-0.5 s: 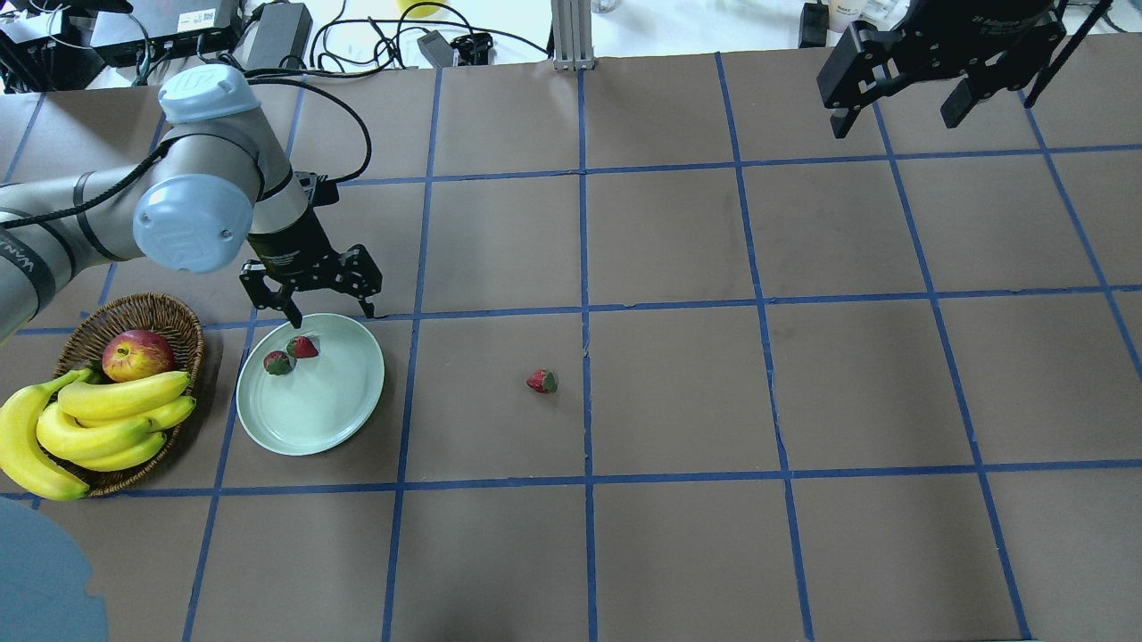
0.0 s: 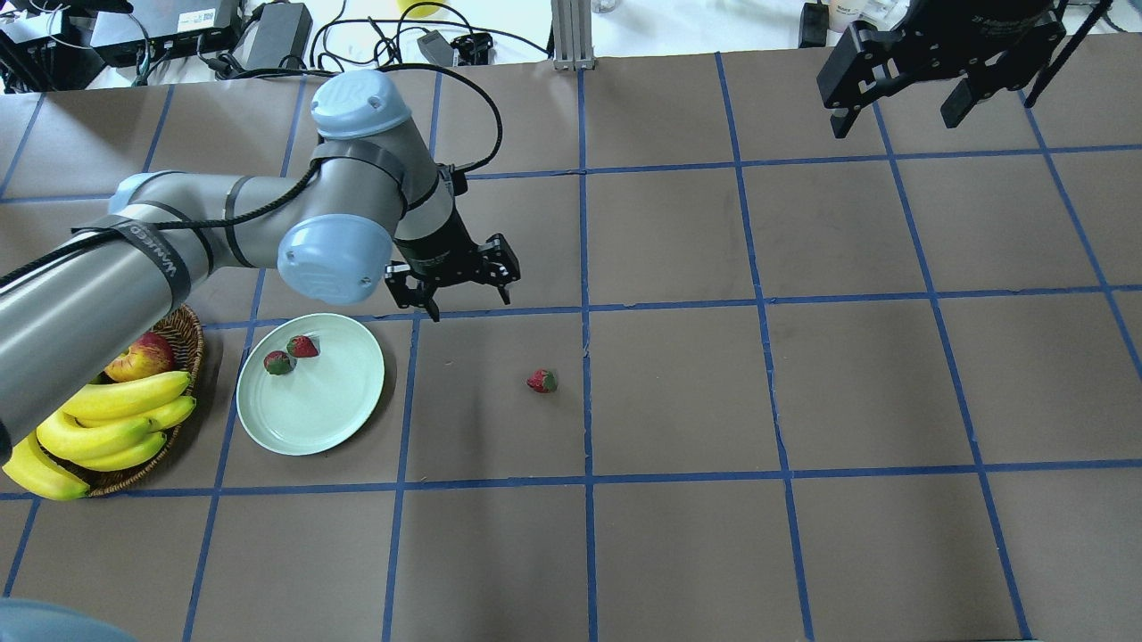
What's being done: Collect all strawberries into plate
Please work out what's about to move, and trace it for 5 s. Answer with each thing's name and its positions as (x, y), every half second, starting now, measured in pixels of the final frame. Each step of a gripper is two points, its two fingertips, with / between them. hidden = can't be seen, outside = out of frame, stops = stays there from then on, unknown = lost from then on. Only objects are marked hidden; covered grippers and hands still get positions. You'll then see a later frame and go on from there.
red strawberry: (541, 380) (541, 380) (540, 378) (531, 360) (451, 318) (362, 332) (324, 361) stops
robot's left gripper: (433, 316)/(498, 300) (496, 365)/(557, 342) (512, 388)/(560, 368) (524, 377)/(548, 368) (447, 321)/(472, 314) (342, 331)/(368, 328) (304, 356)/(347, 352) (283, 299)/(352, 293) (291, 249)/(367, 245) (262, 224)/(349, 219) (239, 245)/(333, 240)

